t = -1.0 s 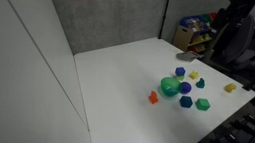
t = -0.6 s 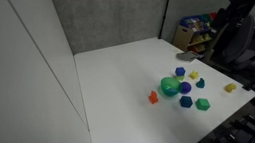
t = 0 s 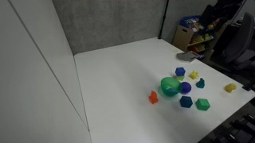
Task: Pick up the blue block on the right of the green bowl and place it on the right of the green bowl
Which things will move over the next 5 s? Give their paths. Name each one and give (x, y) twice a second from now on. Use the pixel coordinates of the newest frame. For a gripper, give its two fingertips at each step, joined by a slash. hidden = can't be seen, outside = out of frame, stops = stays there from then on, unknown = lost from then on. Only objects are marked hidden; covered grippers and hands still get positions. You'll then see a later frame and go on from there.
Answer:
blue block: (180, 72) (180, 72) (180, 72) (180, 72) (180, 72) (180, 72) (180, 72) (180, 72) (179, 70) (173, 62) (164, 60)
gripper: (217, 31)/(202, 35) (206, 35)/(192, 36) (197, 42)/(184, 42) (190, 51)/(178, 51) (189, 58)/(178, 59) (190, 65)/(179, 67) (186, 68)/(176, 70) (184, 69)/(174, 71) (183, 70)/(176, 72) (177, 63)/(171, 65) (168, 57)/(161, 58)

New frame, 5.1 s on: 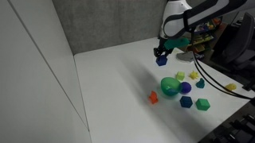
blue block: (161, 60) (156, 72) (154, 80) (155, 82) (155, 84) (153, 84) (150, 84) (148, 84) stops
gripper: (165, 59)/(159, 60) (159, 70)/(153, 72) (157, 77)/(151, 80) (158, 79)/(153, 82) (158, 82)/(153, 85) (158, 79)/(150, 82) (160, 70)/(150, 73) (172, 59)/(161, 62) (192, 54)/(180, 58) (215, 48)/(202, 51) (231, 34)/(218, 36)

